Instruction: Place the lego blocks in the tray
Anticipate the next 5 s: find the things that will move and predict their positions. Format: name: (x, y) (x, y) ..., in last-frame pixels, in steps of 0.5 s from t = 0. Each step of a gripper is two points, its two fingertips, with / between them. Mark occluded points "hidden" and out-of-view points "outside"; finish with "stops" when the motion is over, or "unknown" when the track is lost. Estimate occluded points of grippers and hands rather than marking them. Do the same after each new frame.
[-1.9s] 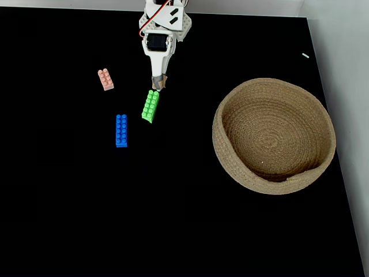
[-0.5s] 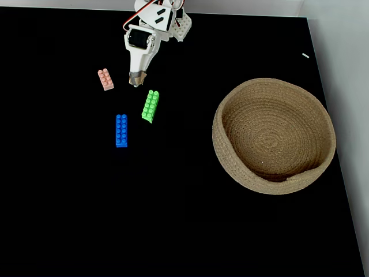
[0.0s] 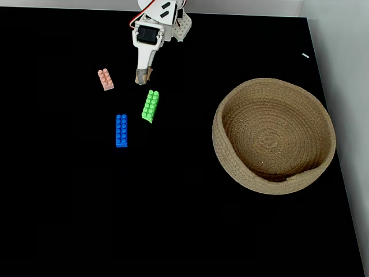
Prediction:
green lego block: (150, 106) (150, 106) (149, 107) (146, 106) (144, 106) (175, 111) (206, 117) (237, 123) stops
blue lego block: (122, 131) (122, 131) (122, 131) (115, 130) (109, 129) stops
white robot gripper: (146, 81)/(141, 84) (142, 85)/(153, 94) (139, 92)/(158, 105) (145, 94)/(159, 106) (150, 96)/(160, 106) (181, 105)/(187, 115) (212, 114)/(214, 124) (242, 123)/(241, 133) (199, 124)/(197, 137) (156, 125)/(153, 141) (113, 126)/(108, 145)

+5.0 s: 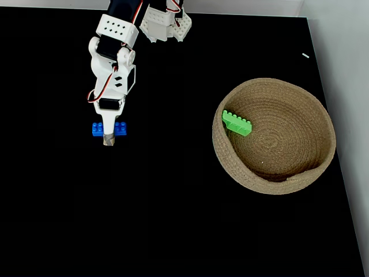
blue lego block: (109, 129) (143, 118) (178, 106) (225, 102) (258, 106) (265, 107) stops
white robot gripper: (113, 126)/(108, 145) (145, 115)/(142, 128) (177, 105)/(175, 111) (207, 97)/(206, 107) (220, 98)/(218, 112) (146, 99)/(134, 104) (129, 84)/(90, 89) (130, 71)/(89, 76) (136, 71)/(97, 77) (135, 75)/(104, 81) (135, 79)/(111, 85)

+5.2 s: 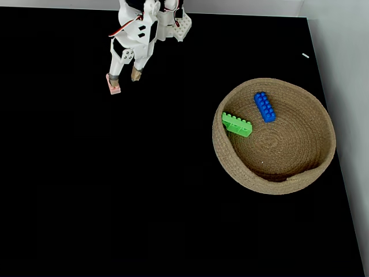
pink lego block: (113, 84) (113, 85) (114, 85) (114, 85) (113, 86) (111, 87) (149, 88) (220, 82) (265, 100) (262, 125) (262, 125)
white robot gripper: (134, 81)/(114, 87) (134, 71)/(100, 79) (131, 73)/(92, 82) (128, 77)/(87, 88) (123, 81)/(93, 90) (117, 85)/(103, 92) (153, 86)/(144, 93) (221, 80)/(219, 86) (263, 92)/(264, 101) (243, 94)/(244, 105) (192, 79)/(193, 80)

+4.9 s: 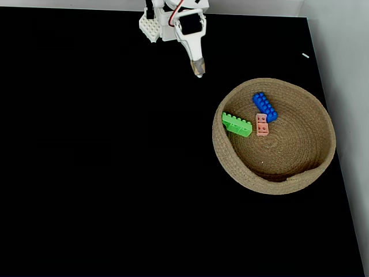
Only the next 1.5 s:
white robot gripper: (199, 76)/(200, 77) (171, 89)/(171, 90) (174, 89)/(174, 91) (174, 89)/(175, 91)

